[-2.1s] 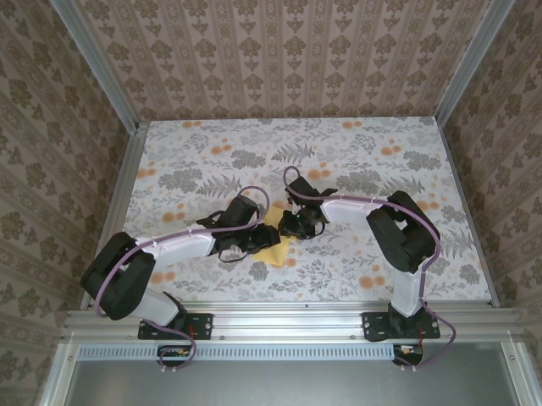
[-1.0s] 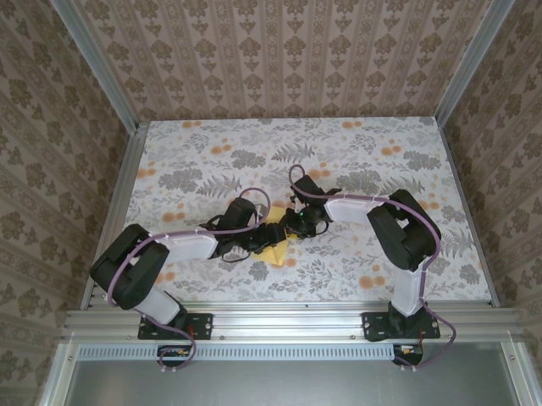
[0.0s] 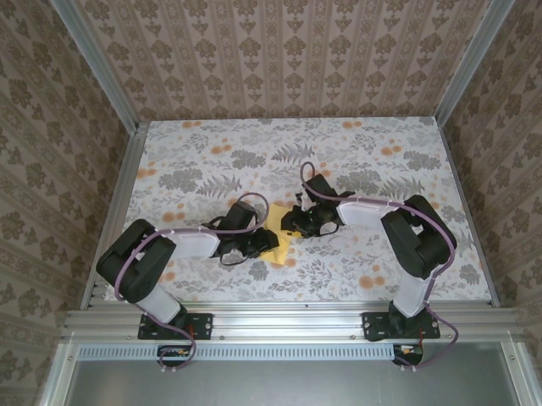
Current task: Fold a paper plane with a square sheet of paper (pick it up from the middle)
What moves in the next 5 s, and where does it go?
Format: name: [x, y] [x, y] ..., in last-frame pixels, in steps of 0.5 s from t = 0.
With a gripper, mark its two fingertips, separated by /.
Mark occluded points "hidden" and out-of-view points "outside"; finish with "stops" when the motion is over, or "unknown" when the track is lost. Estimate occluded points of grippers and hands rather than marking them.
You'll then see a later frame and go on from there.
yellow sheet of paper: [276, 233] [279, 233] [279, 233] [278, 231] [276, 230] [274, 229] [272, 229] [268, 228] stops
robot's left gripper: [271, 248]/[277, 245] [272, 248]/[278, 244] [272, 247]/[278, 244] [267, 247]/[277, 242] [257, 250]/[262, 248] [256, 251]/[258, 250] [258, 249]/[259, 249] [258, 249]/[259, 249] [257, 250]/[258, 249] [256, 250]/[257, 250] [251, 250]/[253, 249]
robot's right gripper: [282, 230]/[288, 233] [286, 239]/[293, 241] [287, 244]/[289, 245] [289, 240]/[289, 240] [289, 240]/[289, 240] [286, 238]/[287, 238] [286, 236]/[286, 236] [282, 236]/[283, 236] [276, 233]/[277, 233] stops

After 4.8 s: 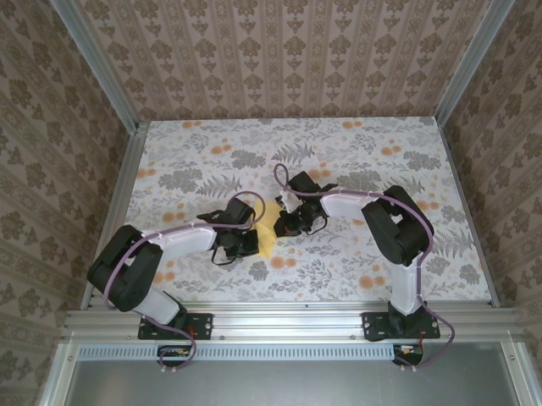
robot's left gripper: [253, 251]/[254, 251] [246, 248]/[250, 247] [247, 246]/[249, 246] [248, 250]/[249, 249] [248, 250]/[249, 249] [248, 250]/[249, 249] [248, 250]/[249, 250] [250, 245]/[254, 244] [259, 241]/[263, 239] [262, 246]/[265, 245] [262, 246]/[265, 245]
robot's right gripper: [275, 236]/[276, 236] [273, 231]/[275, 231] [274, 236]/[275, 236] [265, 244]/[266, 244] [268, 239]/[268, 239] [273, 238]/[274, 238] [275, 236]/[275, 236] [276, 238]/[277, 238] [276, 239]/[277, 238] [274, 239]/[278, 238] [271, 236]/[278, 236]

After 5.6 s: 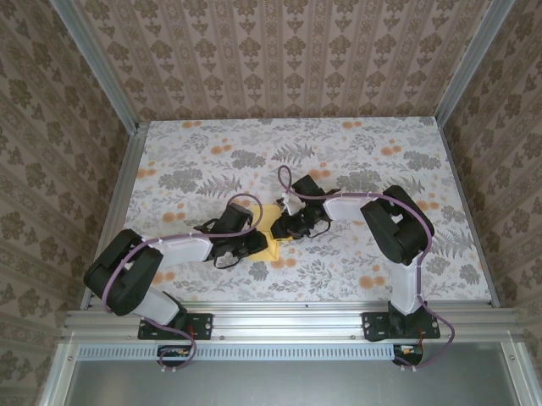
robot's left gripper: [260, 246]/[265, 244] [259, 248]/[265, 246] [259, 250]/[261, 249] [260, 249]/[261, 249] [261, 250]/[262, 250] [261, 250]/[262, 250] [259, 250]/[261, 250] [257, 238]/[261, 237] [259, 236]/[262, 235] stops

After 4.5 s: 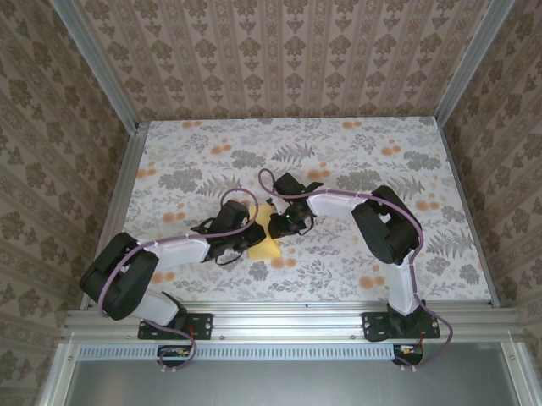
robot's right gripper: [273, 237]/[277, 236] [274, 237]/[277, 237] [274, 237]/[278, 237] [270, 236]/[278, 236] [271, 233]/[279, 234] [275, 233]/[279, 234] [283, 233]/[289, 233] [275, 246]/[282, 246] [276, 250]/[279, 250] [278, 253]/[280, 253] [281, 251]/[283, 251]

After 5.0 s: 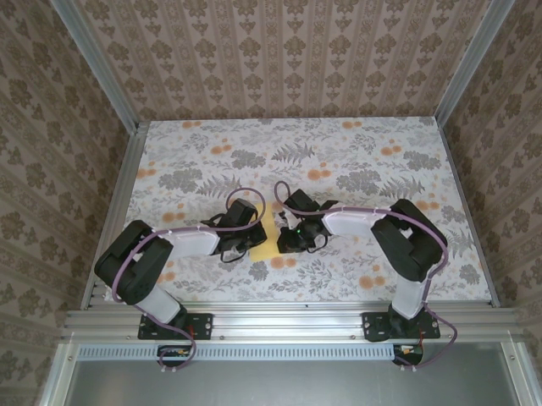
robot's left gripper: [262, 237]/[262, 236] [262, 237]/[262, 236] [262, 236]/[262, 236] [262, 236]/[262, 236] [261, 236]/[262, 236] [261, 236]/[262, 236] [260, 234]/[263, 232] [268, 241]/[270, 240] [267, 243]/[268, 243] [260, 241]/[261, 240] [242, 240]/[244, 239]

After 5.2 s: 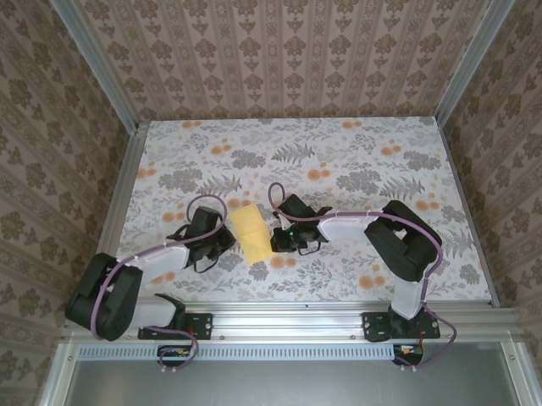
robot's left gripper: [230, 241]/[231, 239] [238, 234]/[240, 233] [261, 239]/[263, 239] [258, 239]/[260, 238] [246, 237]/[248, 236] [232, 233]/[234, 232] [221, 231]/[230, 226] [201, 231]/[217, 217] [205, 236]/[225, 219] [218, 233]/[239, 218] [219, 239]/[241, 224]
robot's right gripper: [275, 251]/[275, 251] [274, 250]/[275, 250] [274, 251]/[275, 251] [273, 251]/[274, 251] [270, 250]/[271, 250] [270, 250]/[271, 250] [271, 244]/[281, 243] [274, 236]/[290, 225] [268, 237]/[280, 229] [273, 234]/[289, 226] [281, 235]/[299, 228]

